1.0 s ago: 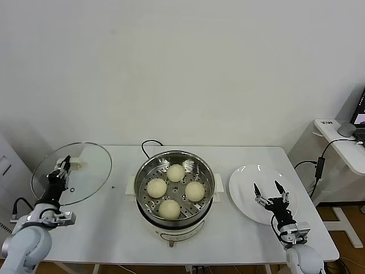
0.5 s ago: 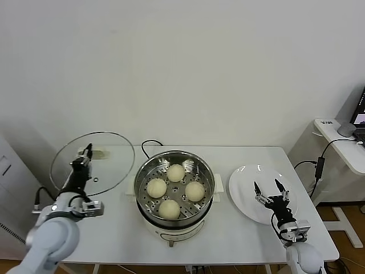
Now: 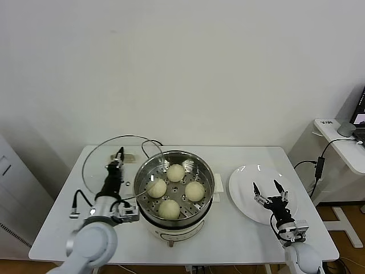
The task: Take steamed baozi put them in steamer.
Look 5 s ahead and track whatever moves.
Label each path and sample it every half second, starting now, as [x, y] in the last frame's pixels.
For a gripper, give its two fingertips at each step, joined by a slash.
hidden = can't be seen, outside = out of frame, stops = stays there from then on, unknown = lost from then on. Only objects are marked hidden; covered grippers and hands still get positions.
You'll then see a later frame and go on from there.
glass lid with cream handle: [123, 168] [143, 171] [163, 174] [169, 179] [174, 182] stops
robot's left gripper: [117, 148]/[118, 149] [140, 153]/[140, 154] [158, 154]/[158, 155] [169, 159]/[169, 160] [172, 163]/[172, 164] [172, 165]/[172, 166] [168, 165]/[169, 170] [166, 162]/[175, 180] [106, 129]/[132, 140] [75, 167]/[98, 168] [76, 181]/[98, 180]
robot's right gripper: [277, 182]/[257, 183] [277, 182]/[257, 184] [279, 183]/[259, 184] [278, 182]/[258, 184] [278, 183]/[258, 184] [279, 183]/[259, 185] [279, 184]/[259, 185] [278, 184]/[258, 185] [279, 179]/[259, 180] [282, 176]/[262, 175] [285, 176]/[264, 175]

